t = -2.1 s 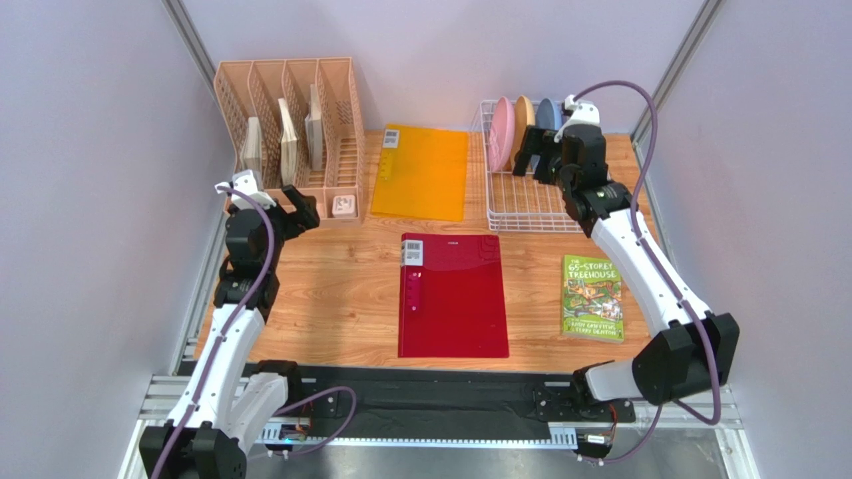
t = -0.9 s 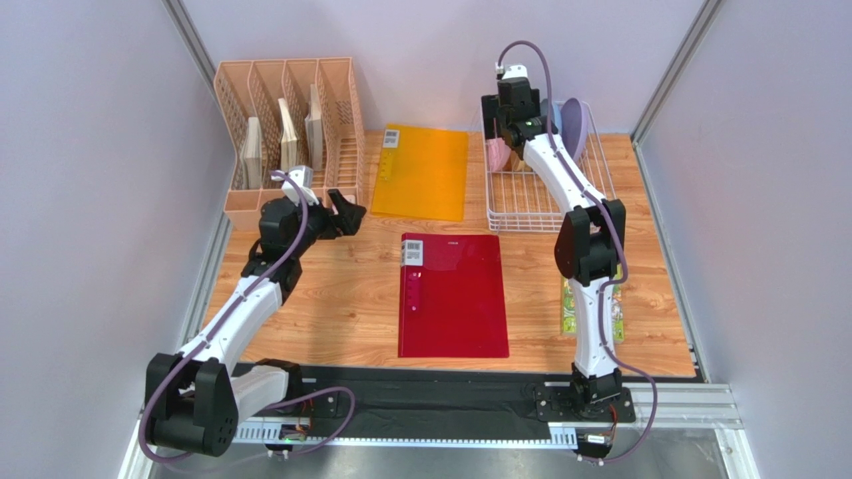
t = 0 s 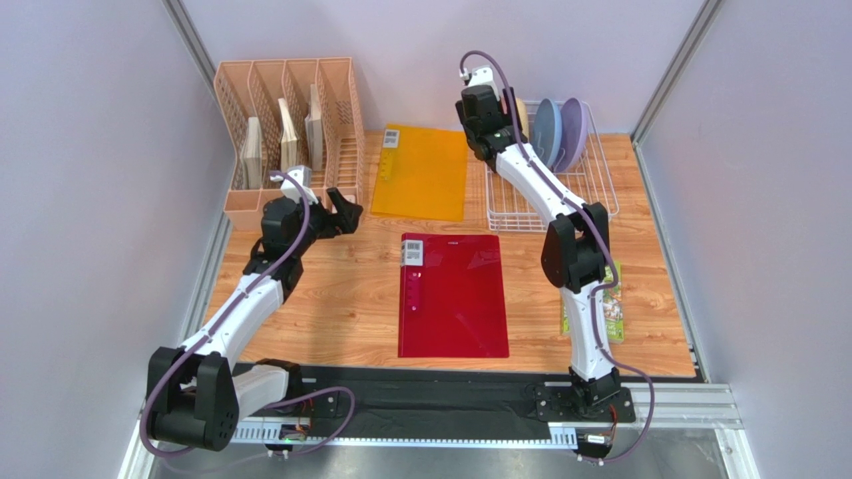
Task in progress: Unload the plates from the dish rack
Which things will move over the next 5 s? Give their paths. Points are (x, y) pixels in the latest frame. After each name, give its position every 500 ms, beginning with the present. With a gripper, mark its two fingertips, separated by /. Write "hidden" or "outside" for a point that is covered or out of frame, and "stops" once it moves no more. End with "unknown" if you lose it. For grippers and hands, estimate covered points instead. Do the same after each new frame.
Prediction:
pink plate: (501, 134) hidden hidden hidden hidden (471, 170) (436, 200) (415, 204) (387, 220) (354, 262) (352, 270)
robot's left gripper: (330, 210)/(361, 207) (329, 211)/(360, 207) (328, 211)/(359, 207) (328, 215)/(359, 210) (331, 215)/(361, 211) (351, 202)/(378, 201) (373, 208)/(398, 207) (386, 202)/(386, 202) (355, 224)/(355, 224) (319, 276)/(319, 276) (317, 288)/(319, 287)
robot's right gripper: (486, 126)/(516, 119) (493, 121)/(517, 116) (509, 130)/(512, 130) (514, 129)/(514, 129) (530, 115)/(531, 115) (508, 172)/(509, 172) (469, 196)/(470, 196) (455, 198)/(456, 198) (460, 183)/(490, 182) (514, 154)/(546, 160) (528, 141)/(559, 146)

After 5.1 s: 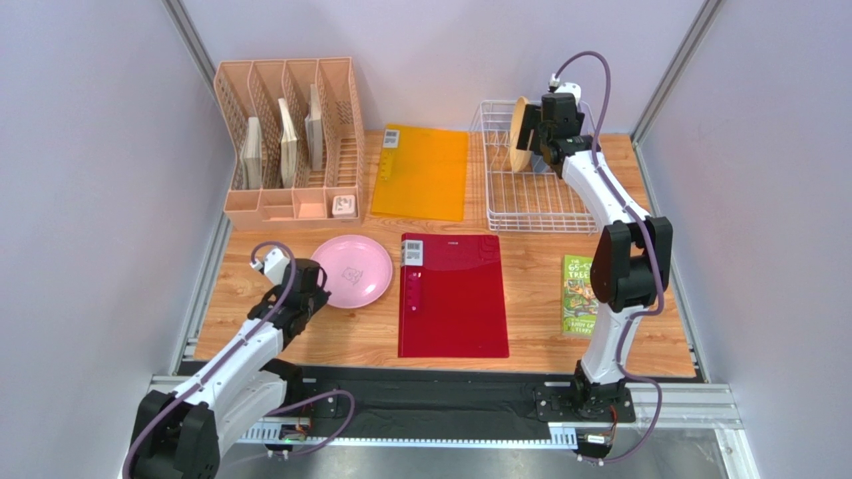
yellow plate: (523, 133) (523, 133) (523, 133) hidden hidden (469, 193) (452, 192) (422, 207) (376, 235) (353, 269) (354, 271)
robot's left gripper: (317, 293)/(319, 291) (314, 299)/(327, 288) (310, 277)/(329, 265) (322, 250)/(352, 238) (360, 204)/(388, 196) (404, 186)/(425, 185) (420, 190)/(424, 190) (403, 207)/(403, 207) (342, 239)/(342, 239) (319, 276)/(319, 276) (307, 287)/(333, 271)
robot's right gripper: (527, 140)/(557, 145) (523, 123)/(547, 125) (530, 130)/(535, 130) (527, 131)/(531, 130) (548, 119)/(548, 119) (510, 184)/(510, 184) (489, 180)/(489, 180) (483, 179)/(509, 180) (523, 153)/(551, 158) (528, 128)/(557, 133) (531, 124)/(559, 127)

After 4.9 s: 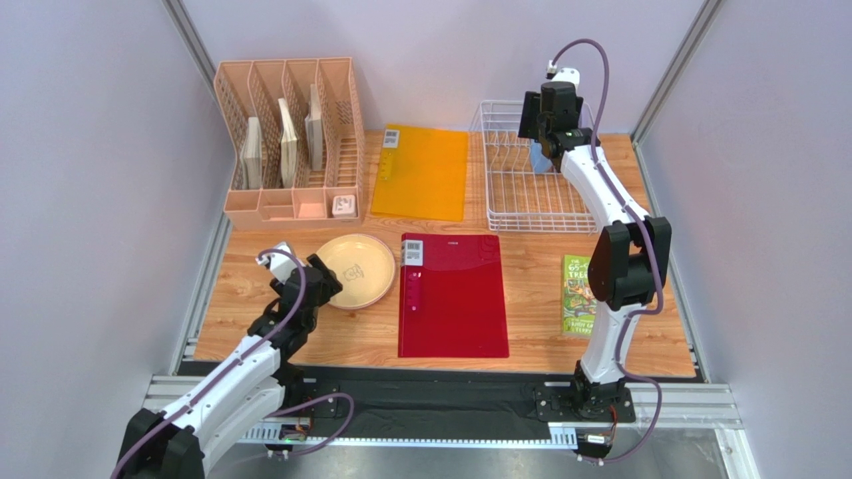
blue plate: (546, 136) (546, 136) (546, 136) (547, 134) (554, 123) (512, 131) (470, 176) (460, 183) (432, 212) (371, 244) (350, 260)
robot's left gripper: (309, 286)/(332, 272) (305, 281)/(336, 265) (323, 257)/(355, 250) (328, 256)/(360, 249) (338, 234)/(371, 228) (385, 188)/(415, 187) (409, 189)/(434, 188) (429, 177)/(429, 177) (395, 203)/(395, 203) (333, 252)/(333, 252) (314, 269)/(314, 269)
robot's right gripper: (530, 126)/(559, 129) (535, 116)/(561, 118) (549, 127)/(561, 127) (563, 130)/(564, 130) (576, 113)/(577, 113) (543, 139)/(544, 139) (504, 174)/(504, 174) (496, 180)/(497, 180) (500, 166)/(525, 168) (557, 135)/(585, 141) (554, 130)/(582, 134)

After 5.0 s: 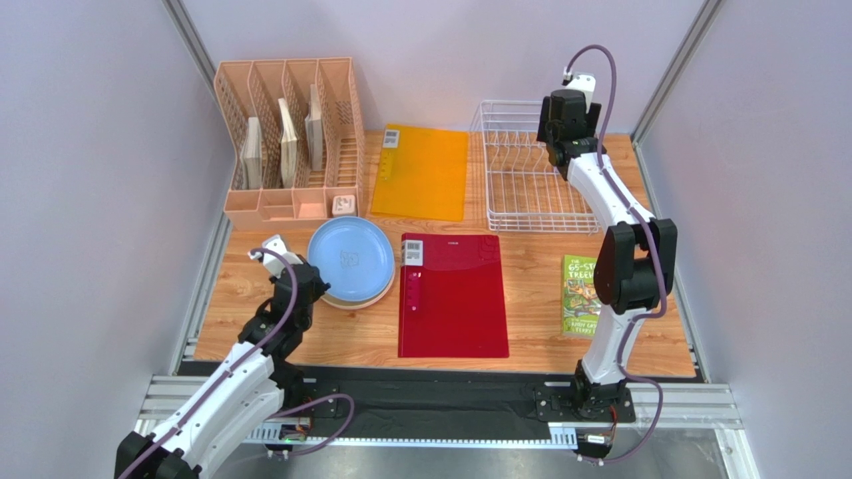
purple plate: hidden hidden hidden hidden hidden (573, 113) (515, 138) (479, 164) (469, 164) (449, 176) (401, 203)
robot's left gripper: (314, 268)/(314, 268) (308, 279)/(315, 275) (302, 285)/(329, 269) (308, 270)/(337, 257) (319, 244)/(352, 232) (347, 218)/(380, 212) (392, 176)/(421, 175) (417, 173)/(440, 172) (435, 161)/(438, 161) (424, 186)/(424, 186) (354, 208)/(354, 208)
robot's right gripper: (554, 129)/(582, 134) (560, 126)/(588, 129) (564, 127)/(591, 128) (587, 134)/(588, 134) (589, 133)/(589, 133) (601, 118)/(602, 118) (541, 155)/(541, 156) (512, 169)/(513, 169) (503, 168)/(503, 168) (491, 168)/(516, 174) (533, 163)/(563, 172)

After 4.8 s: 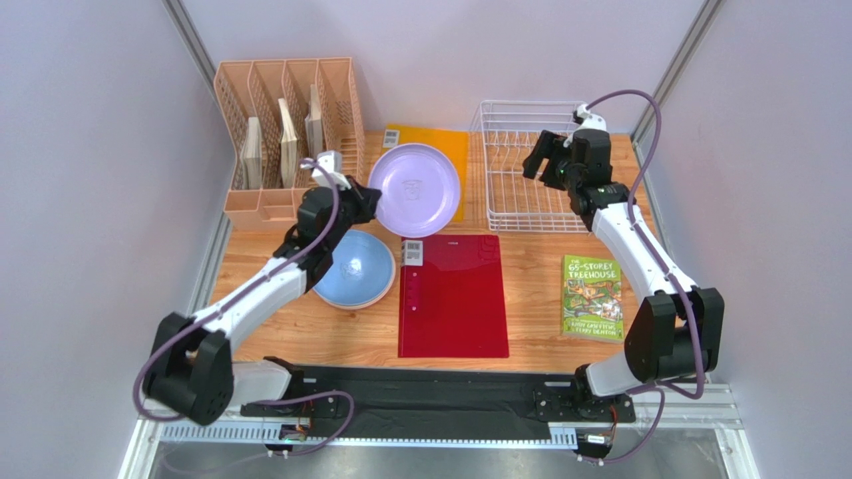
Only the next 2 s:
purple plate: (414, 190) (374, 231) (350, 255) (354, 264) (355, 266)
robot's left gripper: (379, 191)/(379, 191) (327, 255)/(327, 255) (316, 265)/(319, 264) (307, 273)/(328, 263) (299, 252)/(328, 244)

